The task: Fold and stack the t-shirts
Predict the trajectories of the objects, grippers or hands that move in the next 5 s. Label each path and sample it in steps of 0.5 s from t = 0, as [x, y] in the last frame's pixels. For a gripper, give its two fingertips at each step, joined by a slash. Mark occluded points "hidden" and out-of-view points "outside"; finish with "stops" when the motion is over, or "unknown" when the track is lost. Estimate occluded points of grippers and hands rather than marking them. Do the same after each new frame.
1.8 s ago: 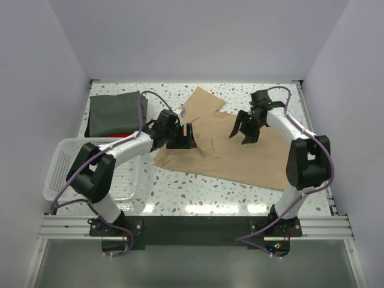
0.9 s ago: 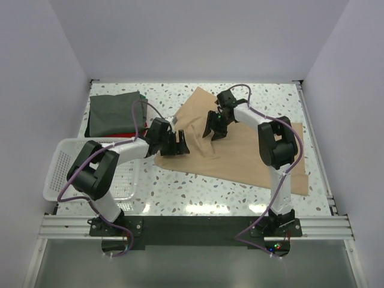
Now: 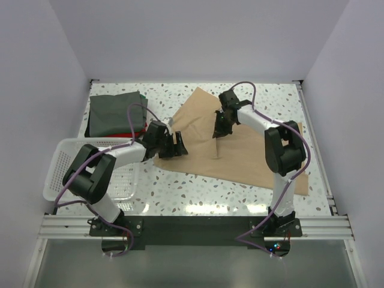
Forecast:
tan t-shirt: [234, 146] [234, 146] [234, 146] [234, 146] [231, 150] [228, 160] [227, 161] [227, 161] [227, 161] [226, 166] [225, 168]
robot's left gripper: [174, 155]/[187, 153] [172, 156]/[185, 154] [176, 145]/[190, 143] [180, 151]/[193, 150] [173, 165]/[187, 164] [167, 181]/[181, 179] [176, 152]/[190, 152] [185, 140]/[198, 141] [183, 151]/[195, 153] [179, 159]/[191, 161] [180, 153]/[193, 154]
robot's right gripper: [214, 137]/[215, 137] [216, 139]/[219, 140] [218, 133]/[234, 136] [246, 158]/[262, 164] [247, 166]/[263, 172] [246, 178]/[262, 185] [259, 149]/[275, 157] [265, 145]/[280, 153] [264, 151]/[278, 158] [264, 156]/[278, 164] [267, 149]/[281, 157]

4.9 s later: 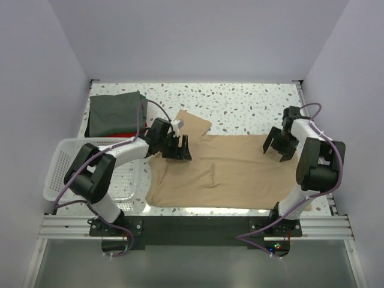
tan t-shirt: [225, 168] [225, 168] [225, 168] [225, 168] [225, 168] [225, 168] [225, 168] [225, 168] [225, 168] [226, 162] [225, 155]
robot's left gripper: [178, 157]/[191, 158] [185, 134]/[198, 134] [182, 120]/[194, 120] [179, 116]/[191, 115] [172, 110]/[185, 110] [178, 107]/[185, 108] [180, 108]/[185, 109] [182, 111]/[185, 111] [183, 111]/[183, 111] [184, 102]/[184, 102] [185, 91]/[185, 91]
robot's right gripper: [265, 153]/[280, 161] [280, 139]/[294, 148] [284, 131]/[294, 137] [287, 132]/[292, 135] [290, 134]/[290, 135] [290, 135]/[290, 135] [290, 135]/[290, 135] [289, 135]/[290, 135] [289, 134]/[290, 135] [290, 128]/[290, 128] [289, 116]/[289, 116]

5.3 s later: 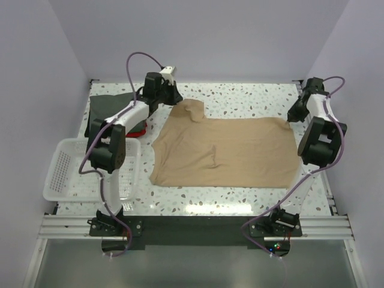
tan t-shirt: [224, 150] [226, 153] [227, 157] [227, 161] stops
robot's left gripper: [182, 98]/[182, 98] [183, 121]/[183, 121] [180, 132]/[180, 132] [175, 135]/[175, 135] [172, 141]/[172, 141] [176, 149]/[176, 149] [180, 163]/[182, 164] [171, 160]/[178, 162] [171, 142]/[179, 141] [171, 145]/[178, 143] [170, 147]/[177, 145]
robot's right gripper: [289, 121]/[289, 121] [291, 127]/[291, 128] [297, 134]/[298, 134] [298, 145]/[299, 145] [303, 151]/[303, 151] [292, 140]/[308, 148] [238, 127]/[253, 130] [190, 132]/[202, 132] [180, 141]/[190, 140] [183, 151]/[192, 151] [185, 161]/[193, 161]

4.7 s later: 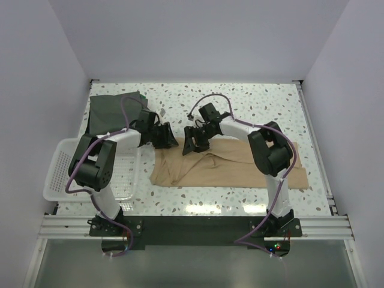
tan t-shirt: [228, 163] [228, 163] [228, 163] [228, 163] [228, 163] [229, 159] [228, 149] [227, 147] [226, 147] [218, 149] [207, 149]
robot's left gripper: [170, 146]/[178, 144] [170, 147]/[177, 145] [170, 147]/[178, 145] [170, 137]/[178, 136] [182, 154]/[190, 153] [190, 142]/[198, 140] [194, 114]/[201, 113] [191, 113]/[199, 111] [188, 125]/[196, 121] [188, 114]/[196, 111] [192, 111]/[198, 109]
robot's right gripper: [183, 154]/[192, 154] [187, 163]/[194, 162] [195, 171]/[203, 169] [211, 150]/[222, 149] [234, 148]/[246, 149] [237, 150]/[250, 152] [237, 146]/[251, 148] [240, 153]/[254, 154] [235, 156]/[249, 159] [218, 167]/[231, 171] [199, 175]/[213, 178]

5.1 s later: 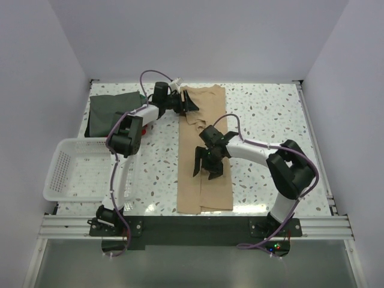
tan t-shirt: [204, 149] [204, 149] [204, 149] [204, 149] [204, 149] [204, 149] [204, 149] [203, 146] [203, 137] [203, 132] [203, 126]
robot's left gripper: [192, 110]/[198, 109] [188, 97]/[197, 96] [172, 166]/[183, 167] [166, 191]/[178, 191] [171, 202]/[180, 203] [176, 209]/[182, 210] [179, 209]/[179, 209] [182, 194]/[182, 194] [178, 175]/[178, 175] [178, 157]/[178, 157] [181, 135]/[181, 135]
robot's right gripper: [194, 175]/[208, 178] [212, 186]/[228, 188] [225, 202]/[235, 203] [227, 206]/[233, 206] [227, 207]/[229, 207] [227, 207]/[229, 208] [229, 207]/[229, 207] [226, 198]/[226, 198] [220, 179]/[220, 179] [222, 160]/[222, 160] [223, 140]/[223, 140]

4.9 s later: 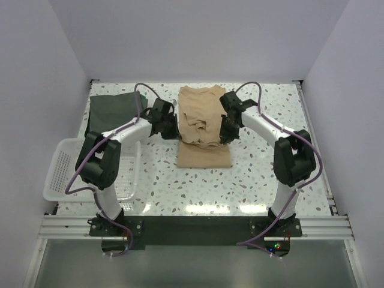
tan t-shirt: [203, 127] [203, 123] [203, 123] [203, 123] [203, 123] [203, 123] [203, 123] [203, 124] [204, 125] [205, 133] [206, 146]
robot's left gripper: [180, 138]/[180, 138] [181, 123]/[181, 123] [175, 120]/[185, 118] [172, 149]/[181, 147] [173, 153]/[182, 152] [174, 155]/[183, 154] [177, 158]/[182, 158] [178, 159]/[181, 159] [179, 157]/[179, 157] [178, 163]/[178, 163] [174, 171]/[174, 171]
robot's right gripper: [223, 143]/[223, 143] [224, 129]/[225, 129] [215, 116]/[228, 119] [222, 142]/[231, 145] [224, 155]/[230, 157] [225, 157]/[228, 158] [225, 158]/[227, 158] [225, 158]/[226, 158] [226, 159]/[227, 159] [229, 162]/[229, 163] [233, 179]/[233, 179]

